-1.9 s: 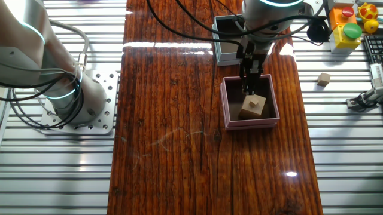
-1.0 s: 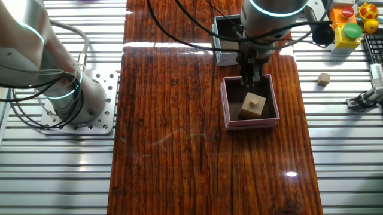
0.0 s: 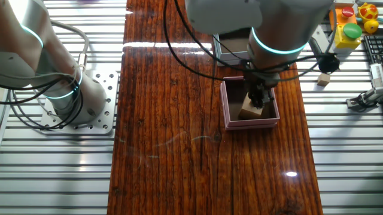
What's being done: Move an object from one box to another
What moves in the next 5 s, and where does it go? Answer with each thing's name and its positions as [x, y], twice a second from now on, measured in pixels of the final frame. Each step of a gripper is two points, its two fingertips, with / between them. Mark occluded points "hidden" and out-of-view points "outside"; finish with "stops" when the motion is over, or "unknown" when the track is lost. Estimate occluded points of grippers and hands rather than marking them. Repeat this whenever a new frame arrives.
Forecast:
small wooden cube: [253, 102] [253, 102] [253, 102] hidden [252, 99] [252, 92] [252, 84] [248, 63] [246, 51] stops
gripper: [250, 96]/[252, 100] [252, 97]/[257, 109] [251, 98]/[256, 109] [251, 98]/[257, 109] [252, 96]/[258, 107] [254, 98]/[257, 103] [256, 83]/[258, 88] [252, 58]/[253, 62] [249, 47]/[249, 51] [252, 52]/[253, 57] [251, 52]/[253, 57]

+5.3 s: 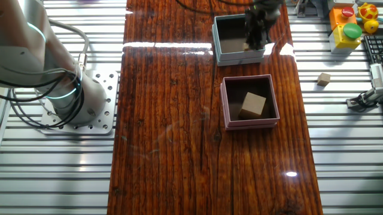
small wooden cube: [247, 47] [241, 41] [244, 45] [246, 49] hidden hidden hidden hidden hidden hidden hidden
gripper: [249, 45]/[251, 49] [244, 41]/[244, 45] [242, 44]/[243, 48] [245, 43]/[249, 53] [248, 64]/[255, 74] [249, 85]/[257, 95] [248, 89]/[256, 99] [247, 90]/[256, 99] [247, 90]/[256, 99] [247, 91]/[257, 100] [250, 97]/[264, 110]

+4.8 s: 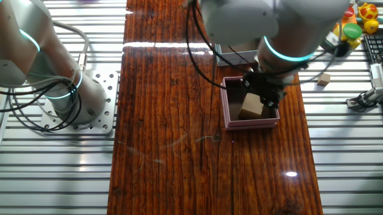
large wooden cube: [252, 106] [252, 106] [252, 106] [252, 106] [252, 106] [251, 107] [251, 107] [250, 103] [248, 88] [245, 73] [243, 60]
gripper: [250, 97]/[263, 108] [248, 99]/[264, 111] [248, 99]/[264, 111] [248, 98]/[263, 110] [247, 99]/[263, 110] [245, 99]/[264, 112] [244, 98]/[264, 112] [248, 93]/[262, 106] [248, 71]/[258, 88] [248, 57]/[253, 75] [248, 55]/[252, 73]

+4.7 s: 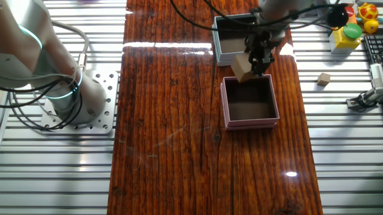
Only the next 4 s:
large wooden cube: [244, 67] [243, 55] [242, 43] [241, 32] [240, 33] [241, 38] [242, 41] stops
gripper: [248, 56]/[253, 74] [248, 55]/[252, 73] [247, 48]/[254, 65] [245, 22]/[250, 38] [243, 24]/[247, 39] [242, 29]/[249, 43] [242, 22]/[255, 41] [240, 25]/[250, 42] [235, 41]/[238, 47]

